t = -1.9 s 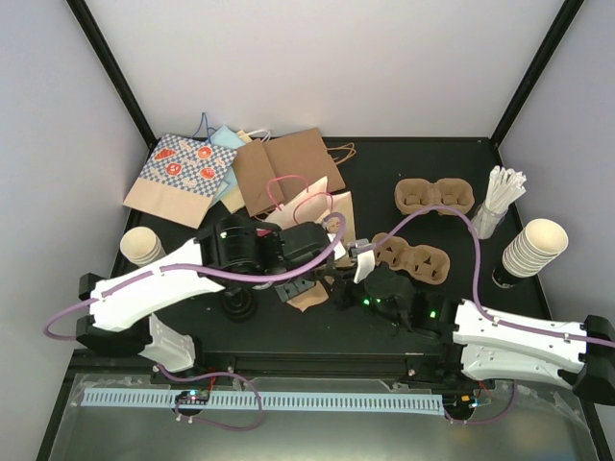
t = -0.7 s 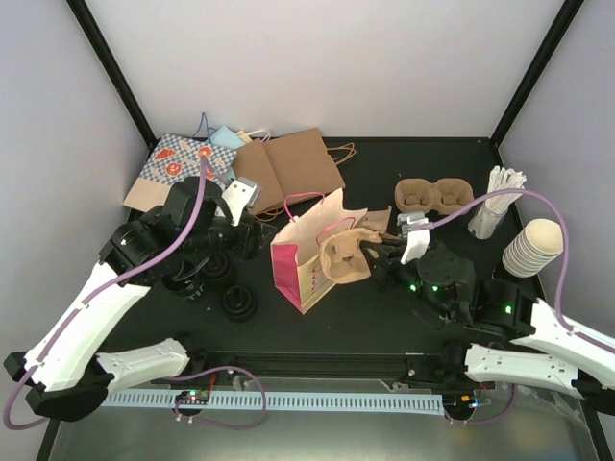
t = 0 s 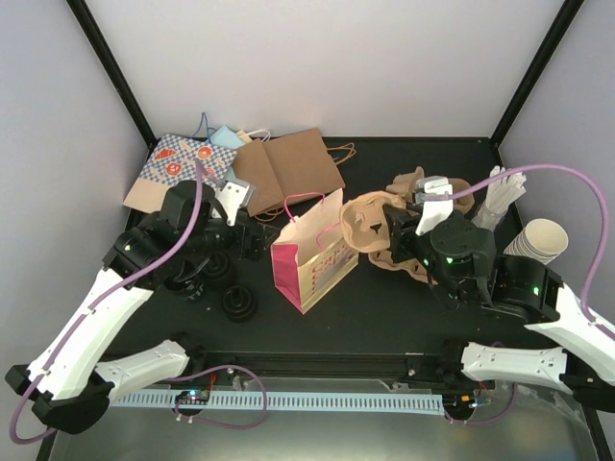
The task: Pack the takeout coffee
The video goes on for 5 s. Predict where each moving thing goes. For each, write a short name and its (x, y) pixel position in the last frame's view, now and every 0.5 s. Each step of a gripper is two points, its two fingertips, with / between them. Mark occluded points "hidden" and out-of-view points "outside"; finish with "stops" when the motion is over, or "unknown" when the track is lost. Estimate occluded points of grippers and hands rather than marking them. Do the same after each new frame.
cream and pink paper bag: (316, 253) (316, 253) (316, 253) (316, 253) (315, 253) (314, 249) (312, 245) stops
brown pulp cup carrier: (383, 211) (369, 190) (358, 177) (354, 186) (350, 199) (337, 211) (321, 224) (313, 233) (319, 233) (324, 235) (328, 235)
robot's left gripper: (246, 217)/(278, 232) (251, 220)/(280, 236) (262, 220)/(285, 234) (279, 216)/(299, 228) (288, 220)/(297, 224) (294, 220)/(295, 220) (290, 216)/(290, 216) (290, 217)/(291, 217) (291, 219)/(292, 219) (292, 224)/(292, 224) (296, 226)/(296, 226)
robot's right gripper: (386, 207)/(398, 204) (372, 187)/(385, 184) (360, 172)/(373, 169) (354, 183)/(367, 179) (354, 198)/(366, 193) (325, 208)/(335, 202) (309, 220)/(317, 215) (310, 234)/(317, 230) (317, 231)/(325, 227) (324, 232)/(333, 228) (327, 233)/(336, 229)

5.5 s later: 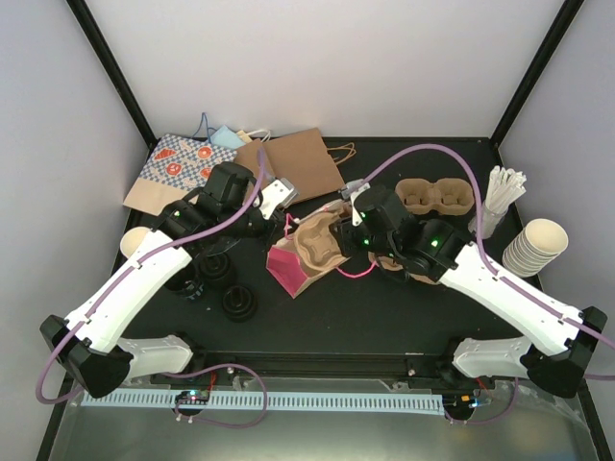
brown pulp cup carrier: (332, 233) (335, 230) (334, 239) (333, 247) (332, 252) (327, 253) (325, 256) (326, 260) (326, 262) stops
robot's right gripper: (331, 228)/(341, 224) (334, 224)/(344, 221) (338, 234)/(347, 230) (330, 248)/(339, 243) (328, 255)/(337, 250) (325, 256)/(335, 250) (322, 257)/(332, 250) (322, 264)/(332, 257) (321, 267)/(330, 259) (321, 273)/(330, 266) (325, 274)/(334, 267)

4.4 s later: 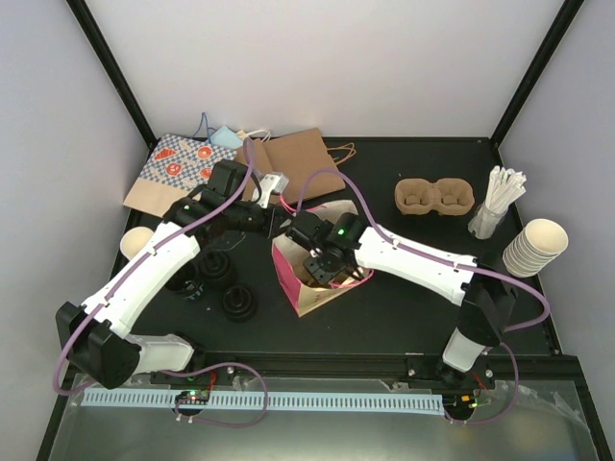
cream and pink paper bag: (322, 256) (323, 256) (324, 257) (325, 259) (325, 260) (325, 261) (327, 260) (331, 262) (331, 271) (328, 271) (323, 275)
brown pulp cup carrier: (325, 264) (325, 265) hidden hidden hidden hidden (329, 272) hidden hidden (329, 279) (318, 270)
robot's right gripper: (321, 271)/(330, 263) (324, 274)/(333, 267) (326, 272)/(336, 266) (325, 280)/(334, 274) (322, 285)/(332, 280) (319, 288)/(334, 278) (315, 288)/(346, 269) (312, 276)/(342, 256) (311, 265)/(338, 241) (321, 278)/(332, 251) (317, 314)/(318, 290)

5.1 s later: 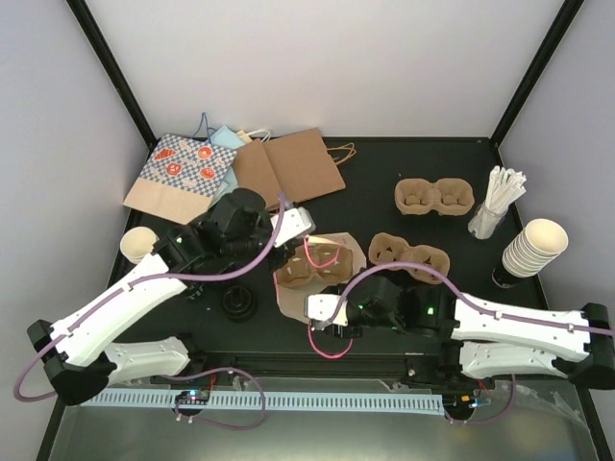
cream and pink paper bag: (321, 278) (320, 296) (319, 293) (319, 291) (319, 284) (319, 288) (322, 292) (322, 293) (323, 293) (326, 292) (328, 296)
brown pulp cup carrier: (314, 266) (320, 282) (321, 285) (323, 284) hidden hidden (327, 281) stops
robot's left gripper: (305, 239)/(305, 240) (307, 273)/(307, 274) stops
robot's right gripper: (314, 320)/(314, 298) (314, 339)/(313, 323) (317, 315)/(318, 304) (309, 303)/(309, 303) (316, 300)/(316, 300) (310, 293)/(310, 293) (317, 304)/(316, 297) (324, 305)/(324, 292) (318, 292)/(318, 292) (317, 296)/(317, 296) (321, 294)/(321, 294)

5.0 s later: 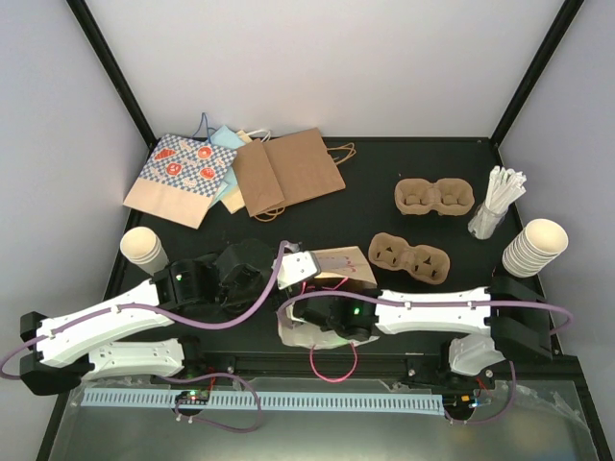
robot's left gripper: (311, 274)/(311, 275) (307, 279)/(307, 279) (305, 276)/(306, 277) (306, 271)/(306, 271) (308, 257)/(308, 257) (307, 280)/(307, 282) (308, 292)/(308, 293) (307, 292)/(307, 293) (307, 292)/(308, 293) (307, 284)/(307, 285) (305, 284)/(306, 285)
robot's right gripper: (321, 294)/(321, 294) (318, 288)/(318, 288) (315, 280)/(315, 280) (318, 289)/(318, 289) (311, 298)/(311, 298) (309, 293)/(309, 293) (314, 301)/(314, 301) (320, 302)/(320, 302) (318, 289)/(318, 289) (315, 283)/(315, 283) (316, 285)/(316, 285)

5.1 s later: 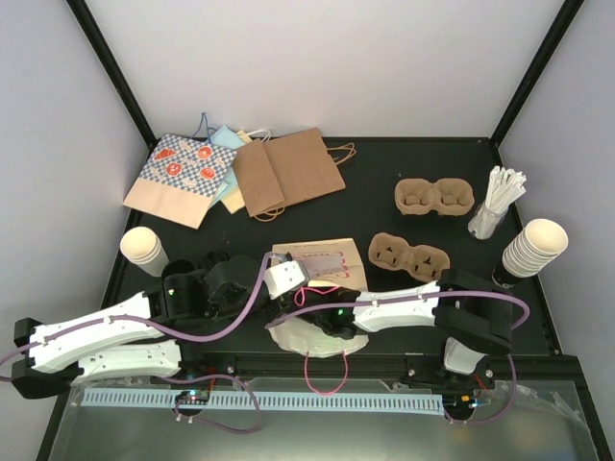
cream and pink paper bag: (318, 297) (329, 299) (334, 295) (327, 280) (320, 266) (314, 253) (308, 240) (316, 230) stops
brown pulp cup carrier: hidden hidden (332, 293) (322, 286) (319, 274) (317, 262) (314, 249) (319, 242) stops
robot's left gripper: (305, 284)/(306, 285) (311, 280)/(311, 281) (311, 262)/(311, 263) (306, 248)/(307, 249) (298, 235)/(298, 236) (281, 227)/(281, 227) (274, 215)/(275, 215) (269, 207)/(281, 204) (231, 210)/(259, 209) (186, 249)/(223, 242) (179, 268)/(216, 256)
robot's right gripper: (317, 285)/(317, 285) (326, 287)/(326, 287) (318, 283)/(318, 283) (329, 249)/(329, 249) (369, 208)/(369, 208) (362, 247)/(392, 231) (365, 265)/(404, 255) (363, 278)/(400, 272) (360, 278)/(398, 274) (367, 270)/(406, 268) (364, 281)/(402, 277)

